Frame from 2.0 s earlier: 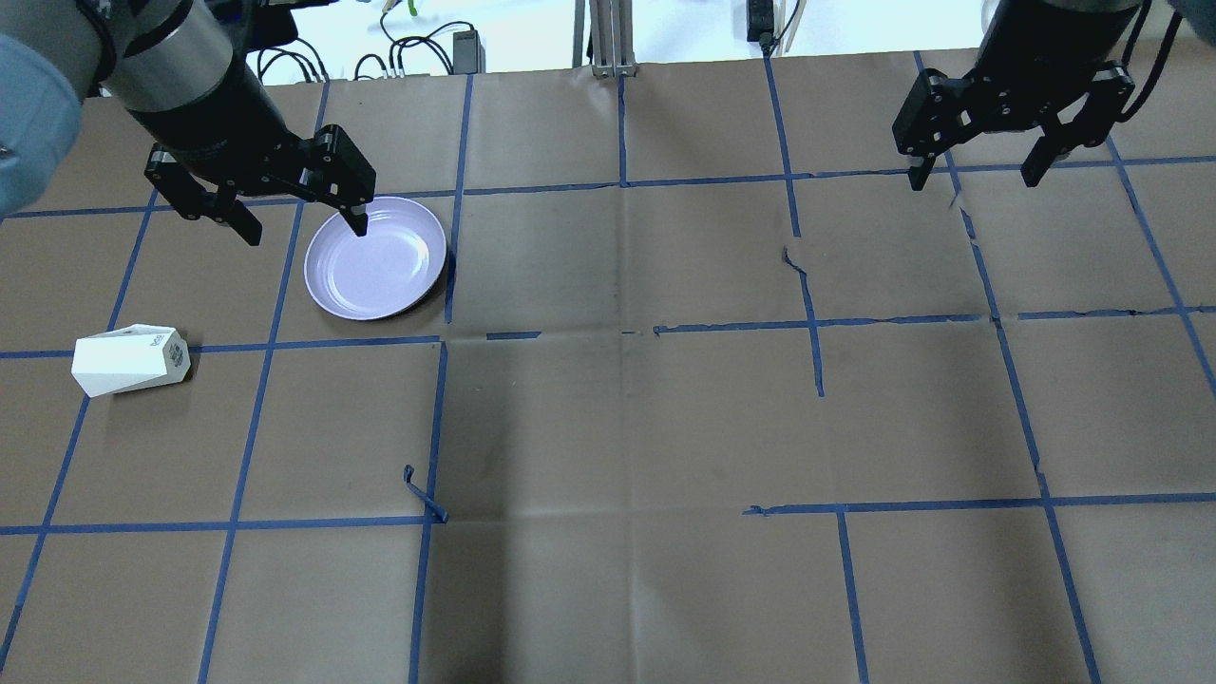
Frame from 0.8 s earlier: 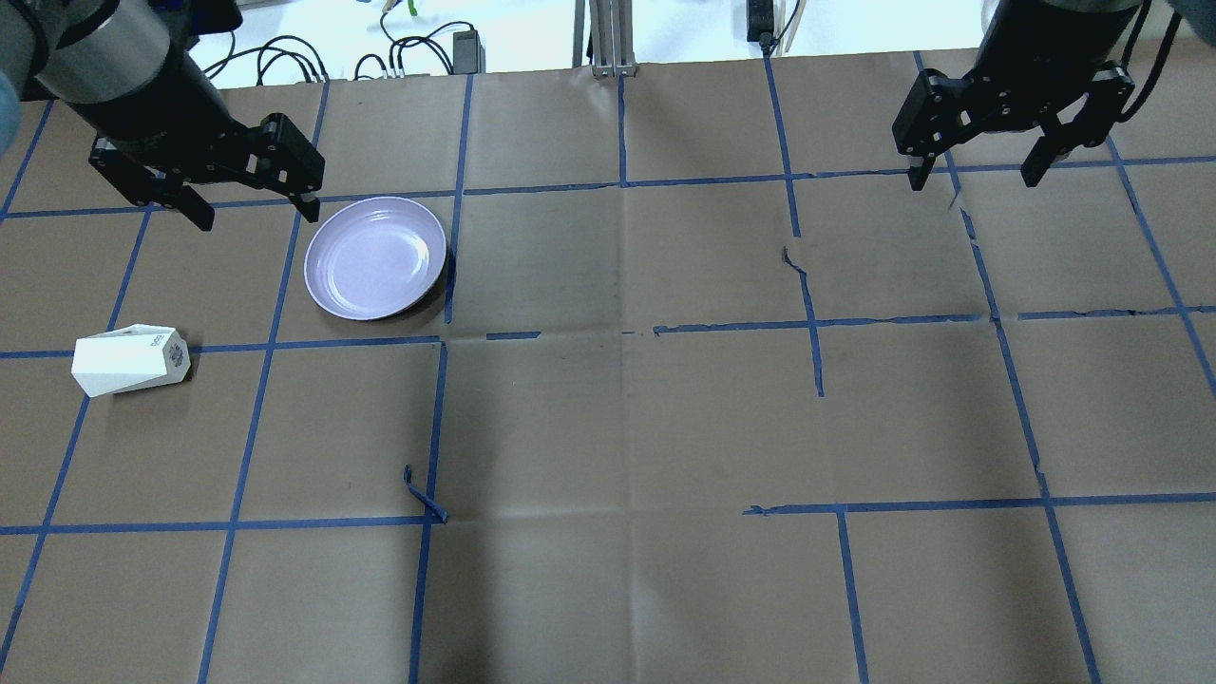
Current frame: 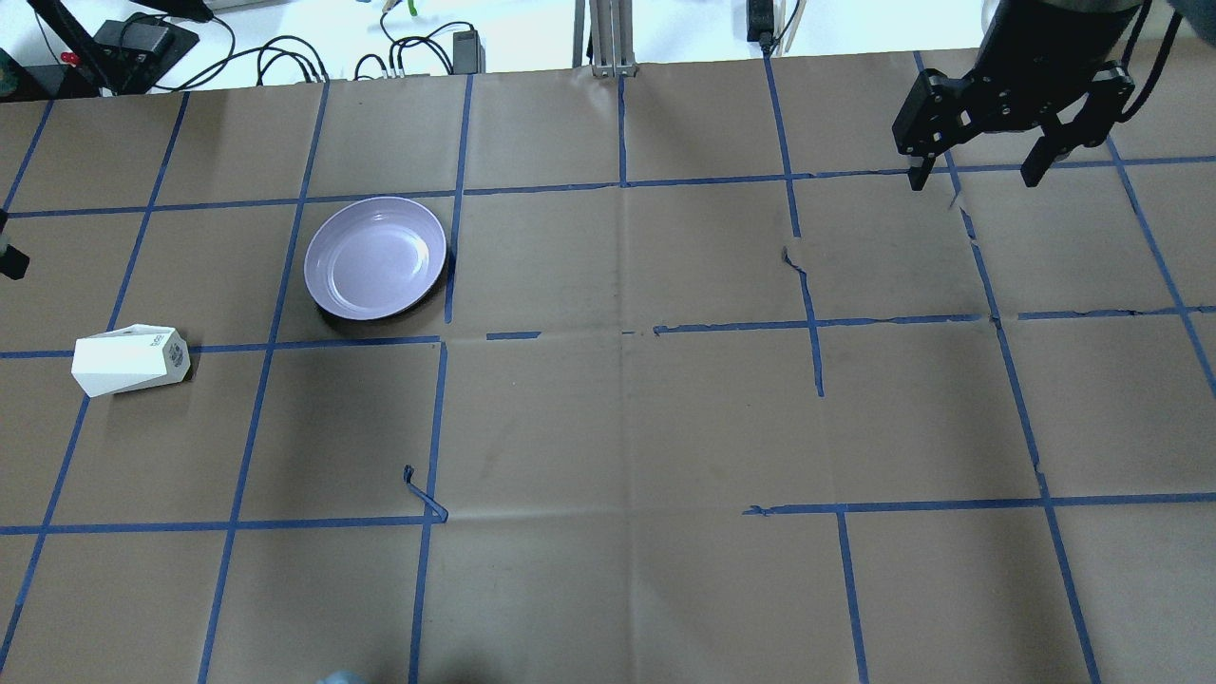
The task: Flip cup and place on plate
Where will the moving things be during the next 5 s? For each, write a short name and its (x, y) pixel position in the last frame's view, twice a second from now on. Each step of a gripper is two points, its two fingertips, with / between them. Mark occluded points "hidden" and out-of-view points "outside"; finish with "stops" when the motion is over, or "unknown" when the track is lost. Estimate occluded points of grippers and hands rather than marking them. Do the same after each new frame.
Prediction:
white faceted cup: (131, 359) (131, 359) (131, 359) (131, 359) (131, 359) (131, 359) (131, 359) (120, 348) (105, 332) (112, 288) (166, 230)
robot's left gripper: outside/(22, 271) outside outside outside (31, 372)/(39, 352) (70, 369)/(68, 350) (107, 351)/(101, 333) (116, 342)/(114, 336) (92, 322)/(91, 321) (93, 273)/(93, 271) (167, 208)/(170, 207)

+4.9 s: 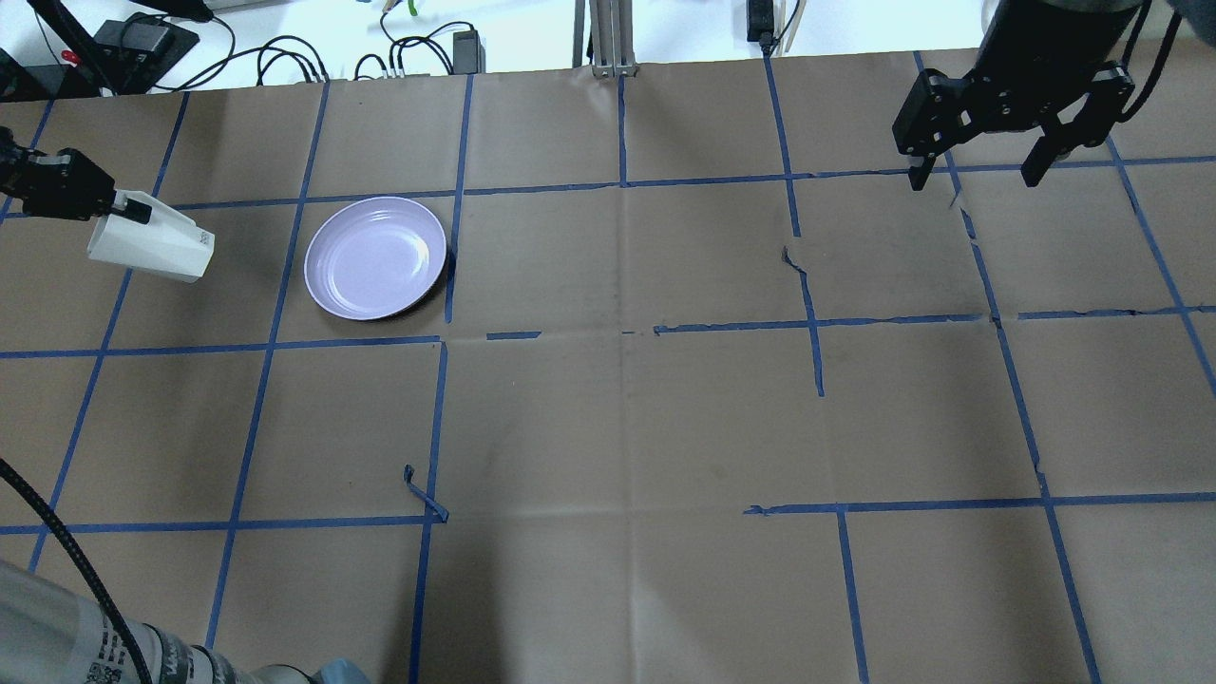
white faceted cup: (150, 237) (238, 196) (281, 209) (322, 222) (364, 235) (369, 239) stops
robot's left gripper: (148, 220)/(150, 218) (253, 177)/(257, 177) (330, 184)/(333, 184) (369, 211)/(373, 213) (392, 227)/(395, 229) (388, 236)/(393, 238) (371, 227)/(400, 238) (322, 201)/(392, 217) (298, 207)/(385, 214) (288, 220)/(382, 223) (288, 220)/(381, 224)

